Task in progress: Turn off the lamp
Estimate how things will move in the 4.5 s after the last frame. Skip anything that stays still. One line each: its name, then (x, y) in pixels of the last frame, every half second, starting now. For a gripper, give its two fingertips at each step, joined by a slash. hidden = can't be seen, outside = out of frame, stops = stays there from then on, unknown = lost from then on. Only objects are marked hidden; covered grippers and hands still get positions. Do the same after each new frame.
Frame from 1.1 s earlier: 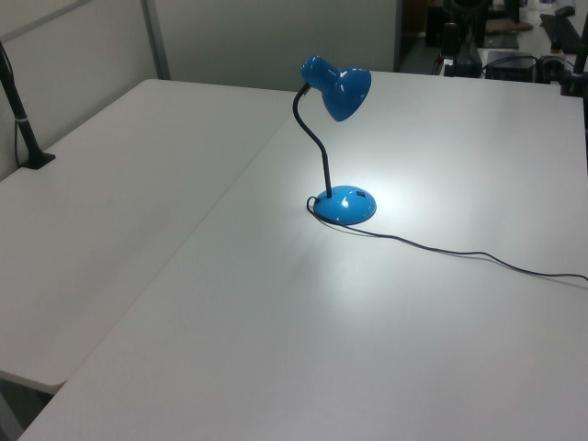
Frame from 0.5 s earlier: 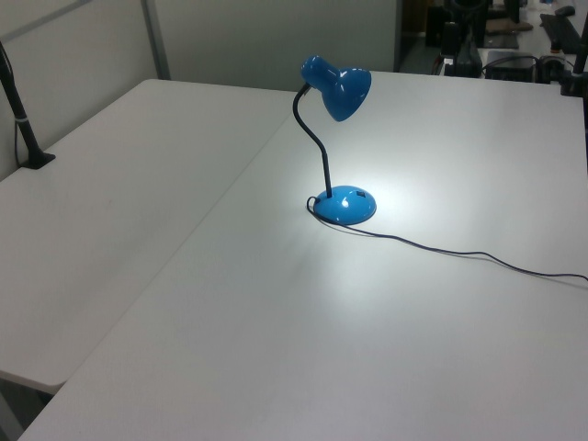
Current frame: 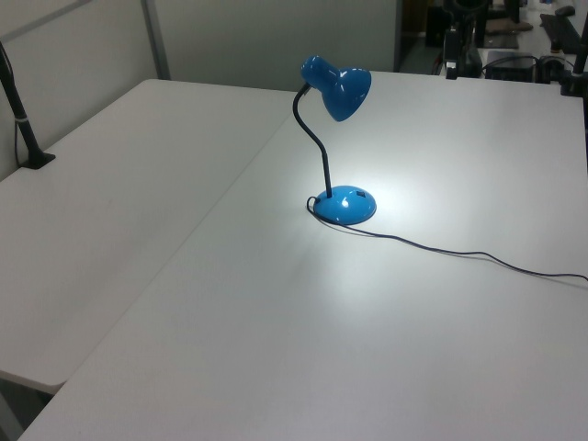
gripper: (459, 69)/(452, 79) (449, 87)/(449, 87) (415, 127)/(415, 127) (383, 168)/(383, 168) (370, 186)/(370, 186) (366, 194)/(366, 194) (367, 195)/(367, 195) (367, 195)/(367, 195) (423, 126)/(423, 127) (457, 68)/(455, 73)

